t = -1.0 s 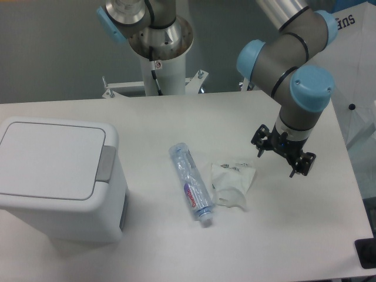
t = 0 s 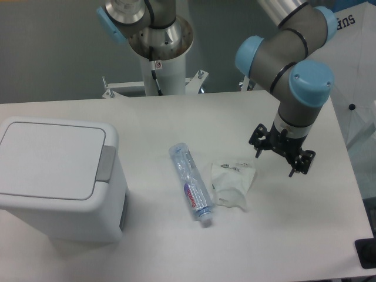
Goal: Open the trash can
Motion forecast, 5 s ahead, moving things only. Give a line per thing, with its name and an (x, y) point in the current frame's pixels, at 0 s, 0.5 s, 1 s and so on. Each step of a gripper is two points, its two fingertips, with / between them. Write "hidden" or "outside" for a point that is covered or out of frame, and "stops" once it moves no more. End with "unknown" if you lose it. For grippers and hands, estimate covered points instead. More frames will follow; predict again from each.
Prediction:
gripper: (291, 173)/(260, 156) (268, 182)/(234, 168) (219, 194)/(182, 180) (172, 192)/(136, 172) (146, 185)/(110, 162) (144, 186)/(108, 163) (146, 188)/(109, 166) (146, 190)/(110, 168) (146, 190)/(110, 168) (152, 190)/(116, 168) (203, 184)/(167, 167)

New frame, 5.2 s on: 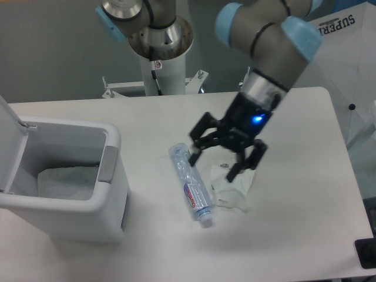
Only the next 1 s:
gripper: (226, 180)/(192, 164) (290, 172)/(254, 160) (320, 164)/(284, 153)

